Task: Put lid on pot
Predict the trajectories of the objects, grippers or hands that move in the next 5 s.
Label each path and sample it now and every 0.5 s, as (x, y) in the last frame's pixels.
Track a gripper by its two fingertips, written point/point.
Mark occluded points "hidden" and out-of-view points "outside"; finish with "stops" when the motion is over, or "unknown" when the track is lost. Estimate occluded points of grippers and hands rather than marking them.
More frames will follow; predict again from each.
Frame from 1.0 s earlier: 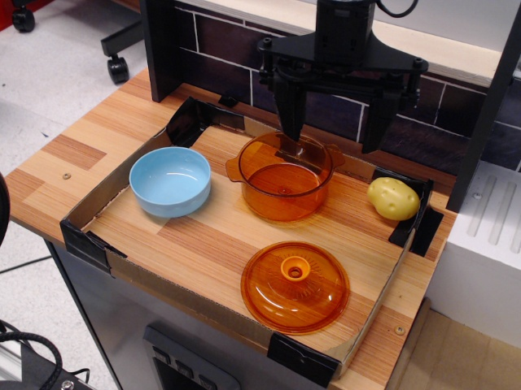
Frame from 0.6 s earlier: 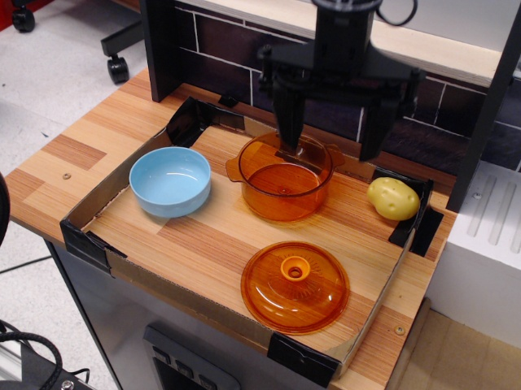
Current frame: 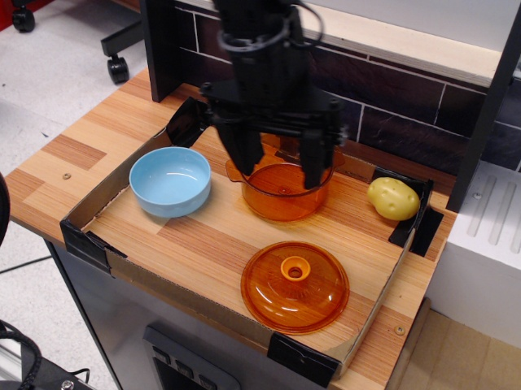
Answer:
orange transparent lid: (295, 287) (295, 287) (295, 287) (295, 287) (296, 273) (293, 213) (295, 175) (289, 164) (282, 158) (281, 164) (282, 164)
black robot gripper: (247, 174)/(312, 188) (248, 229)/(306, 249) (269, 263)/(325, 285) (274, 274)/(319, 293) (278, 262)/(307, 272) (274, 204)/(305, 210) (278, 170)/(309, 172) (276, 157)/(306, 159) (266, 149)/(295, 151) (263, 152)/(296, 153) (255, 134)/(313, 135)

